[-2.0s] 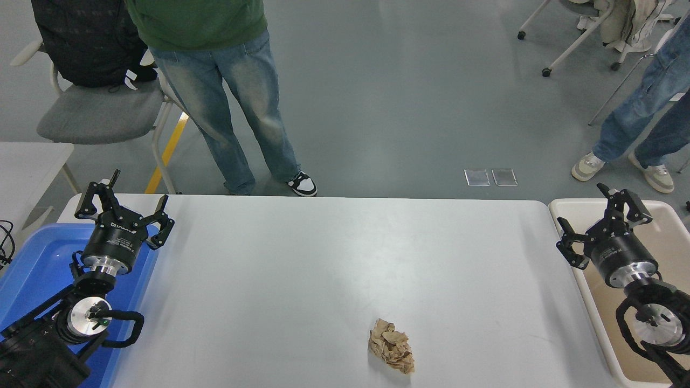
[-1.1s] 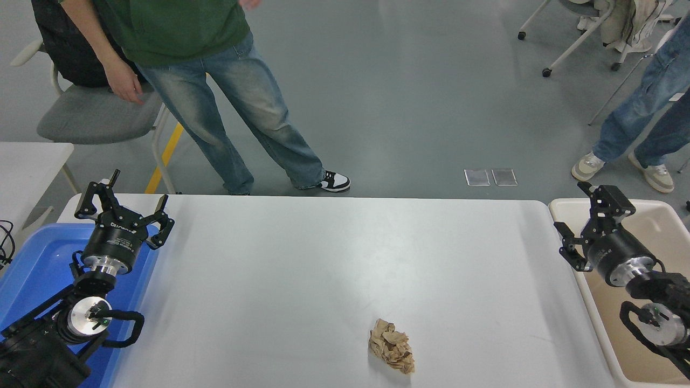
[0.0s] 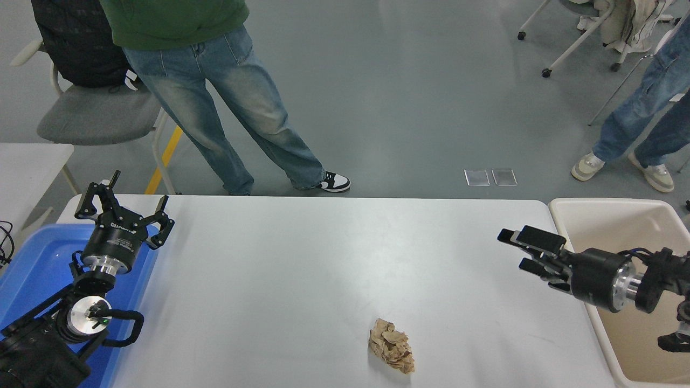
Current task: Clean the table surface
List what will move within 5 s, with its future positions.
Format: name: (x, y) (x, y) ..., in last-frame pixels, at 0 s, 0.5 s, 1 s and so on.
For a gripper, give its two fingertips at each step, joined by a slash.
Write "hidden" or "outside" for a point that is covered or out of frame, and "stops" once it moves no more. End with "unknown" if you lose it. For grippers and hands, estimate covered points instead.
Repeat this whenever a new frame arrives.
right gripper: (522, 264)/(500, 235) (452, 277)/(456, 269) (403, 302)/(428, 278) (358, 319)/(388, 291) (347, 329)/(377, 300) (354, 345)/(381, 312) (367, 346)/(394, 313) (368, 353)/(395, 319) (369, 353)/(395, 318) (373, 358)/(398, 322) (377, 357)/(400, 331)

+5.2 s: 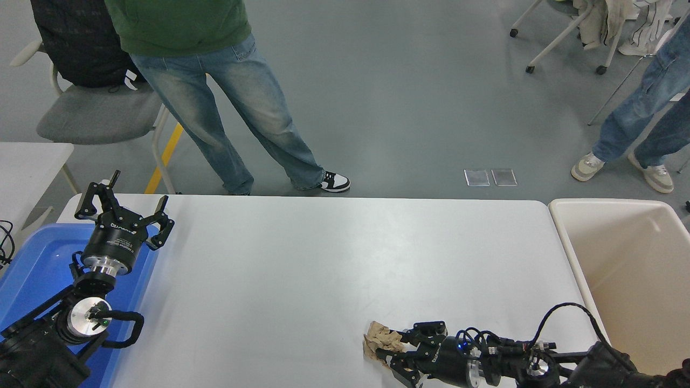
crumpled brown paper: (387, 346) (387, 330) (405, 286) (438, 215) (502, 144) (616, 136) (682, 195) (684, 250) (676, 279) (652, 293) (619, 315)
right gripper: (378, 354)/(401, 336) (383, 330)/(405, 321) (400, 284)/(422, 277) (433, 212)/(454, 208) (499, 140)/(514, 142) (615, 129)/(624, 138) (681, 166)/(688, 175) outside (671, 267)/(679, 276) (662, 265)/(672, 267) (658, 253)/(669, 249)

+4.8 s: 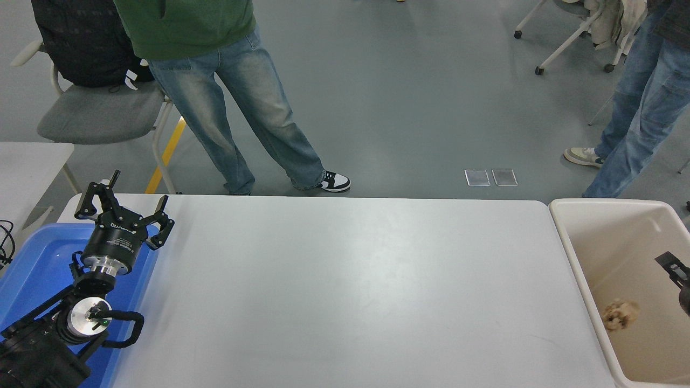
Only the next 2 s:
right gripper: (658, 259)/(668, 254) (659, 243)/(670, 239) (635, 236)/(652, 217) (576, 225)/(607, 189) (540, 204)/(581, 172)

